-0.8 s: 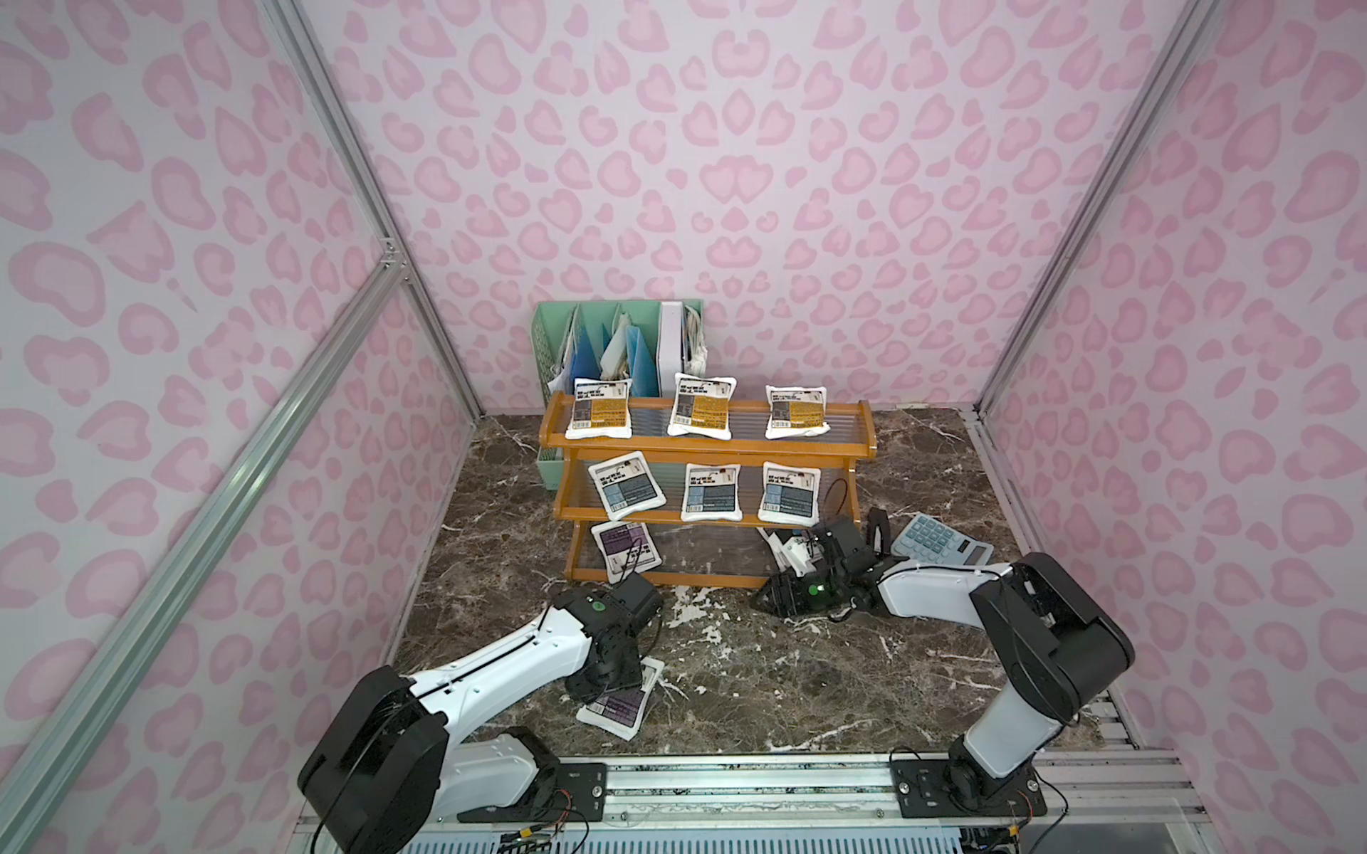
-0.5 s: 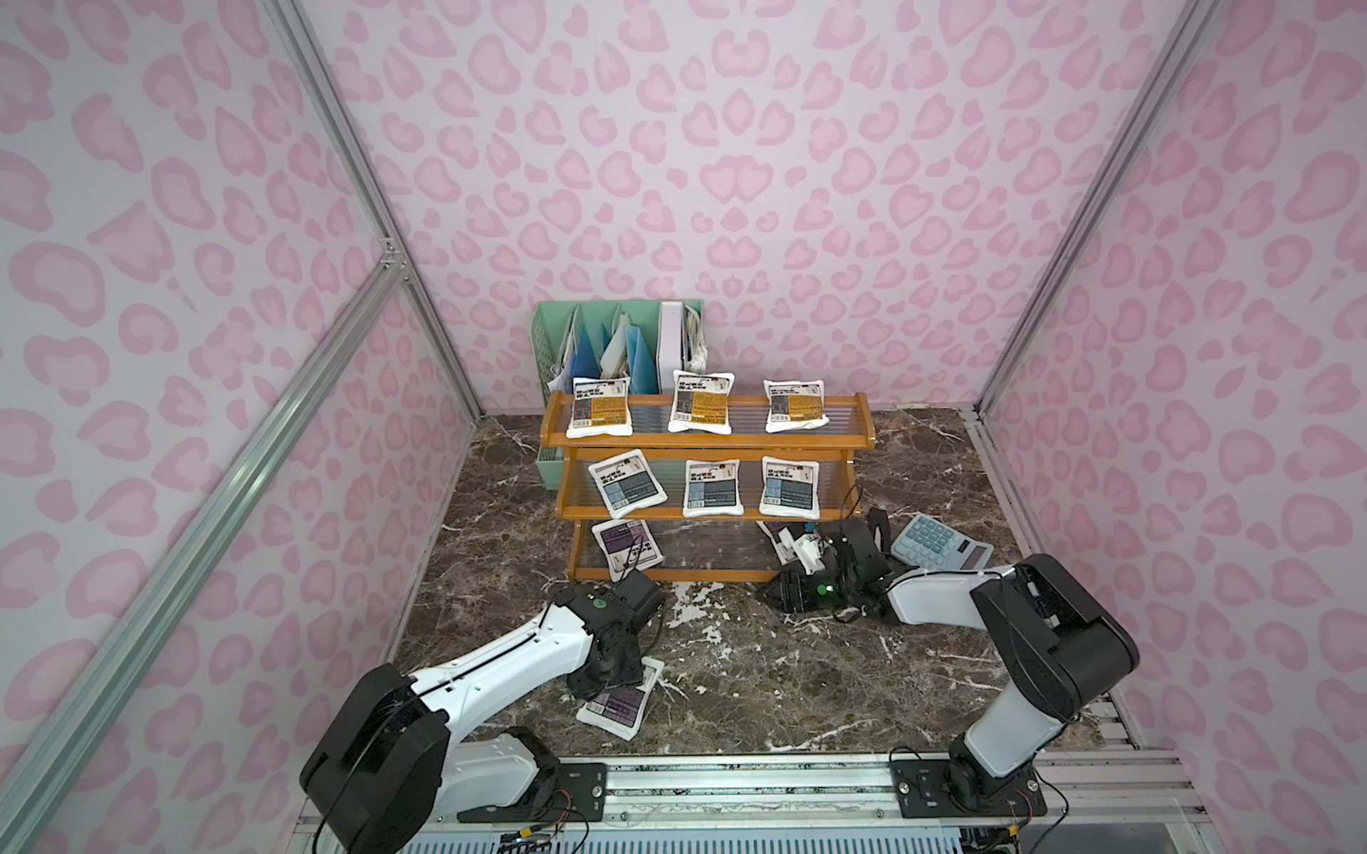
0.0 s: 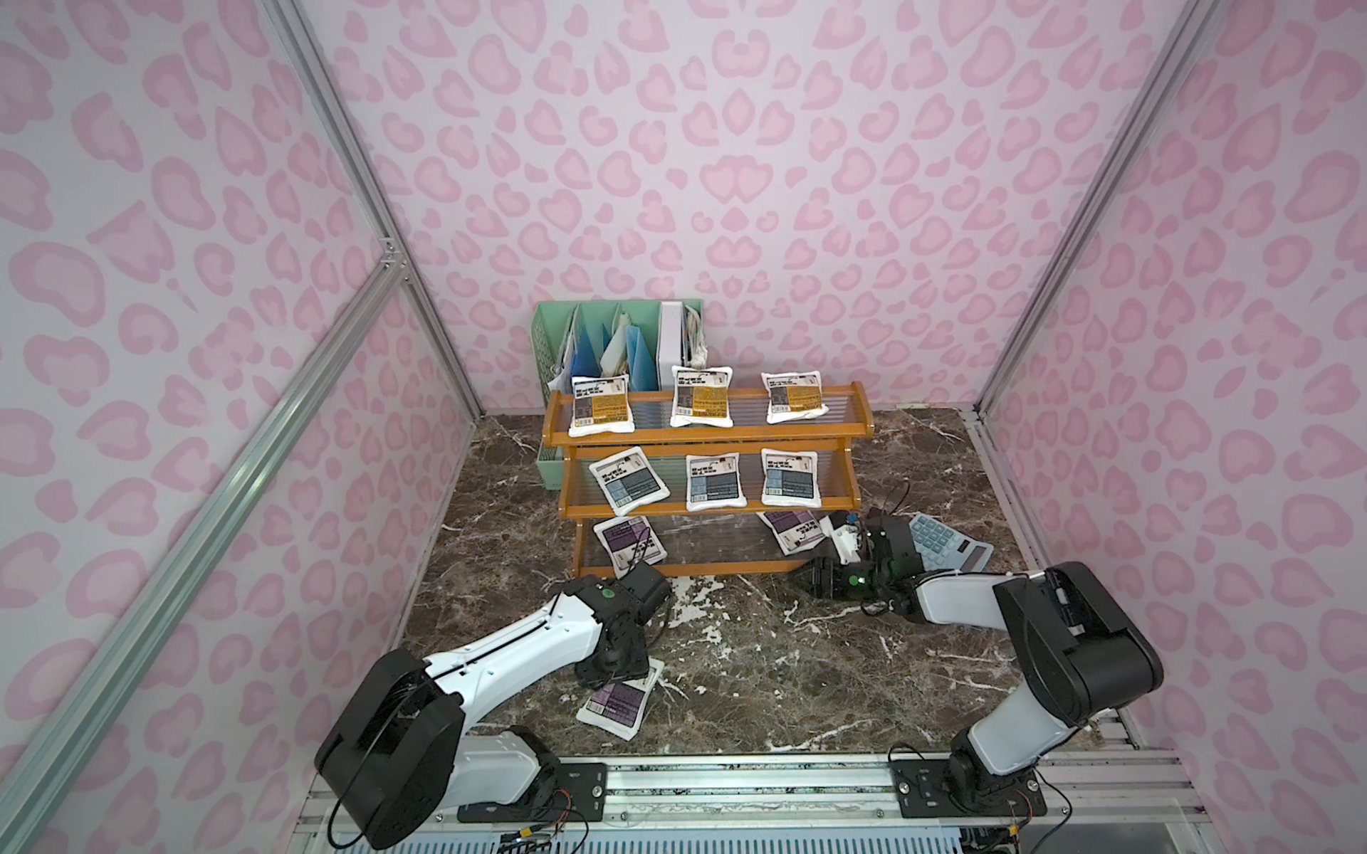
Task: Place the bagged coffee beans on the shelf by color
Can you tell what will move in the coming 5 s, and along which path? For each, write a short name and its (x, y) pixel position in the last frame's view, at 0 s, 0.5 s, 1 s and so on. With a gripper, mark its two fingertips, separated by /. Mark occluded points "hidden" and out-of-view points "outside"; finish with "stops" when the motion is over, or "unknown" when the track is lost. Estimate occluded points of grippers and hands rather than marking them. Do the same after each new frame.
purple coffee bag: (622, 698) (622, 698) (622, 698) (651, 695) (675, 699) (682, 697) (687, 685) (694, 643) (701, 600) (707, 568) (711, 553)
left gripper: (592, 683)/(632, 681) (587, 694)/(627, 691) (582, 705)/(623, 700) (614, 695)/(651, 694) (640, 693)/(675, 693) (646, 691)/(680, 691) (644, 683)/(678, 683) (629, 661)/(661, 661) (614, 639)/(644, 639) (604, 623)/(634, 623) (602, 615)/(631, 615)
right gripper: (790, 581)/(801, 564) (764, 603)/(777, 601) (738, 625)/(752, 637) (731, 632)/(748, 646) (712, 642)/(730, 655) (705, 650)/(723, 663) (705, 648)/(721, 661) (714, 613)/(726, 625) (723, 578)/(732, 589) (732, 556)/(738, 566) (740, 551)/(747, 562)

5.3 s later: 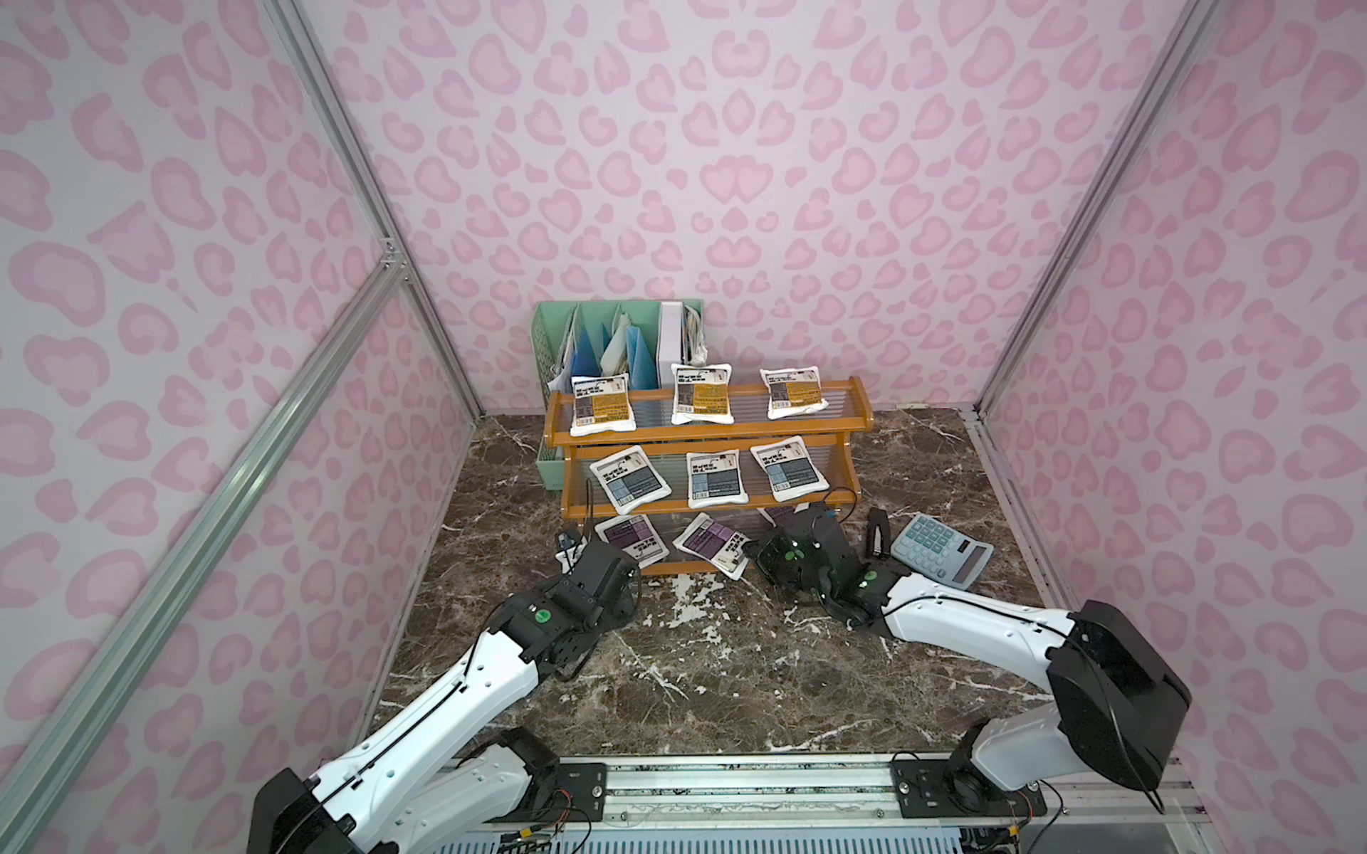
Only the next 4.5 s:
left gripper: (600, 611)/(630, 611) (592, 602)/(622, 605) (581, 613)/(613, 617) (580, 617)/(612, 621) (575, 614)/(607, 618) (550, 601)/(579, 601) (521, 584)/(550, 581) (530, 555)/(563, 556) (528, 537)/(565, 538) (521, 532)/(562, 532)
right gripper: (745, 549)/(752, 559) (751, 562)/(758, 573) (750, 564)/(756, 574) (738, 552)/(748, 566) (765, 547)/(778, 566) (867, 555)/(878, 578) (918, 559)/(936, 576) (908, 553)/(942, 558) (927, 555)/(966, 559) (927, 553)/(966, 559)

